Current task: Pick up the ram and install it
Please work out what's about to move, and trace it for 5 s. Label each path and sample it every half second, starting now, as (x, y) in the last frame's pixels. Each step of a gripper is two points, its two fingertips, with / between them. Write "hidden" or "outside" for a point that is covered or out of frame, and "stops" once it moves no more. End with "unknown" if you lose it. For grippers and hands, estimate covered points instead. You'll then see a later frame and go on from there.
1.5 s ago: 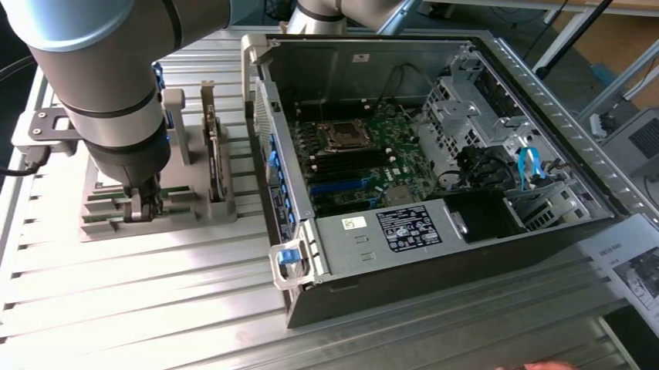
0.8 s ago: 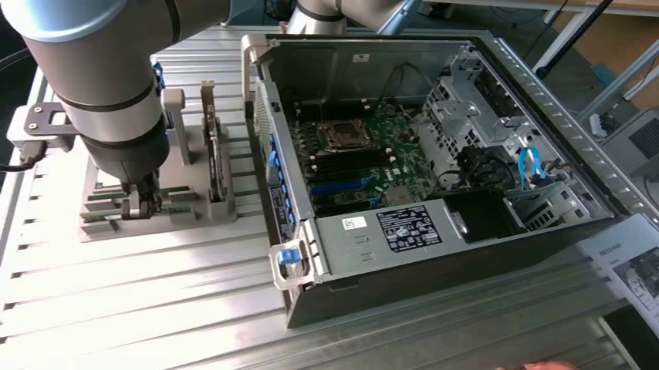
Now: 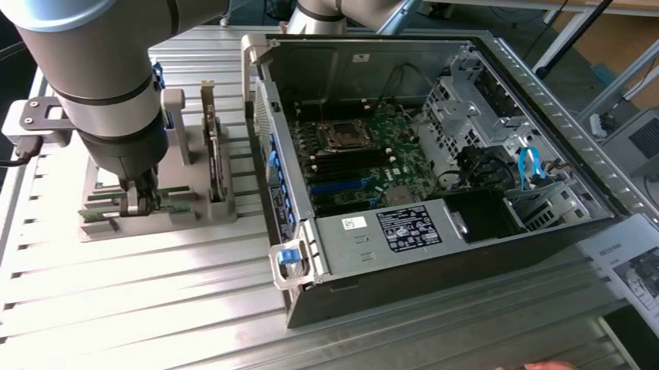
green RAM stick: (134, 212) (133, 210) (132, 207) (131, 205) (129, 202) (127, 199) (125, 196) (124, 192) (122, 188) (120, 185) (117, 181)
gripper: (125, 219)/(125, 221) (124, 217)/(124, 219) (123, 215)/(122, 216) (121, 212)/(121, 214) (120, 210)/(119, 211) (118, 207)/(118, 208) (116, 203)/(116, 205) (114, 200)/(114, 201) (112, 196)/(112, 197) (110, 192)/(109, 193) (107, 188)/(107, 189)

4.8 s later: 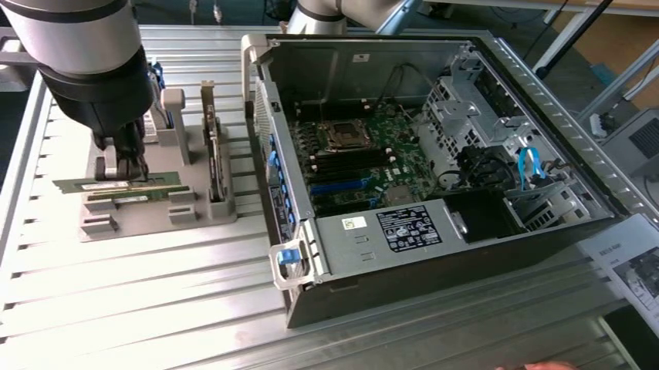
green RAM stick: (118, 183) (115, 178) (113, 173) (110, 169) (108, 165) (105, 161) (102, 156) (99, 151) (97, 148) (95, 144) (92, 140)
gripper: (108, 189)/(108, 191) (106, 185)/(106, 186) (103, 180)/(103, 181) (101, 175)/(100, 177) (98, 171)/(98, 172) (95, 166)/(95, 167) (93, 161)/(92, 162) (90, 156)/(90, 158) (87, 152)/(87, 153) (85, 147)/(85, 149) (83, 143)/(82, 145)

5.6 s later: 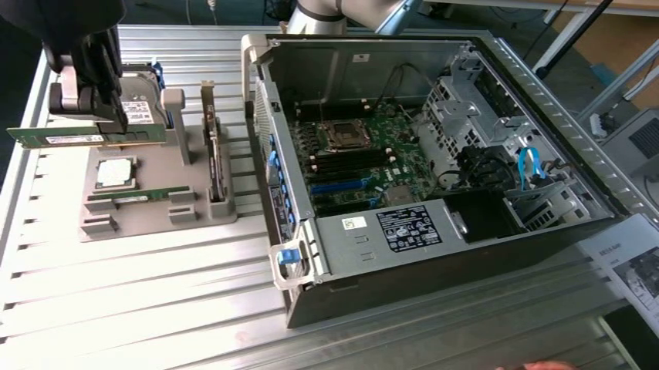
green RAM stick: (90, 136) (94, 135) (98, 135) (102, 135) (106, 135) (114, 134) (123, 133) (132, 132) (141, 131) (150, 131) (160, 130)
gripper: (82, 142)/(82, 143) (82, 142)/(82, 143) (86, 141)/(86, 143) (94, 141)/(93, 142) (101, 140)/(101, 142) (110, 139)/(109, 141) (119, 138)/(119, 140) (128, 138)/(127, 139) (137, 137)/(137, 138) (147, 136)/(147, 137) (156, 135)/(156, 136)

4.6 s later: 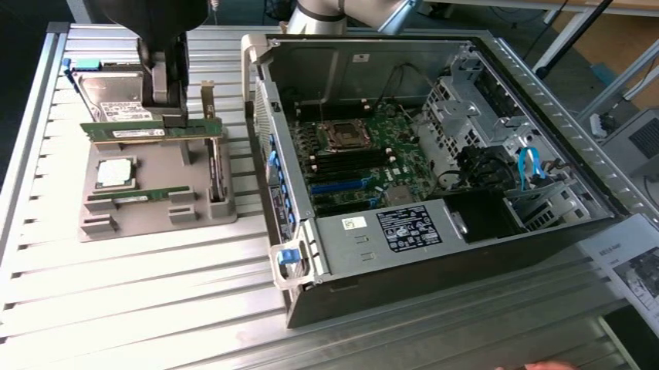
green RAM stick: (152, 131) (162, 129) (172, 129) (181, 128) (189, 127) (202, 127) (214, 126) (224, 125) (235, 124) (245, 123) (255, 123)
gripper: (149, 135)/(149, 137) (158, 135)/(158, 136) (168, 134)/(168, 135) (178, 133)/(178, 134) (187, 132)/(187, 134) (202, 131)/(202, 133) (212, 130)/(213, 132) (223, 130)/(223, 131) (234, 129)/(234, 130) (245, 128)/(245, 129) (255, 127)/(256, 129)

